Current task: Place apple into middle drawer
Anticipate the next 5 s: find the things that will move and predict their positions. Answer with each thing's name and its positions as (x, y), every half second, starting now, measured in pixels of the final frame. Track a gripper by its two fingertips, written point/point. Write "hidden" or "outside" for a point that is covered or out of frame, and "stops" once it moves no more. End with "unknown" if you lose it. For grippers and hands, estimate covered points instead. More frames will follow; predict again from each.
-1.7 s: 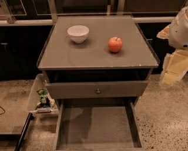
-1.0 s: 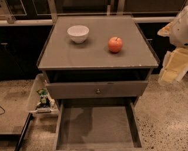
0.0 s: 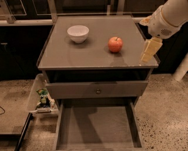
robot gripper with yellow fingers: (140, 23)/(142, 64) (137, 21)/(137, 59) (135, 20)/(132, 54) (132, 19)/(128, 50) (129, 23)/(124, 50) (125, 26)/(119, 53) (121, 29)/(116, 55) (117, 32)/(114, 56) (114, 36)/(112, 55) (112, 39)/(111, 53) (113, 40)/(112, 53)

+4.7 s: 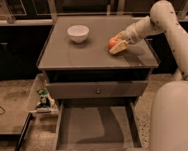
red apple: (115, 45) (117, 46) (118, 47) (121, 52) (126, 64) (130, 76) (132, 80) (127, 89) (122, 103) (119, 108) (116, 112)
robot gripper with yellow fingers: (112, 40)/(111, 52) (113, 40)/(112, 54) (115, 41)/(114, 55) (117, 45)/(116, 60) (121, 56)/(120, 73) (126, 67)/(124, 85) (127, 71)/(125, 89) (123, 81)/(121, 99) (117, 96)/(116, 111) (116, 101)/(114, 116) (113, 105)/(112, 119)

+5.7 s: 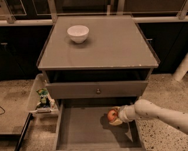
red apple: (113, 116) (110, 120) (108, 122) (108, 122) (108, 122) (109, 123) (111, 123) stops
robot gripper with yellow fingers: (111, 109)/(109, 123) (107, 114)/(106, 127) (106, 116)/(105, 129) (106, 116)/(105, 129) (107, 115)/(105, 130) (108, 113)/(105, 133) (110, 109)/(108, 138) (116, 105)/(115, 136) (122, 102)/(121, 136) (128, 100)/(127, 138) (133, 98)/(133, 140)

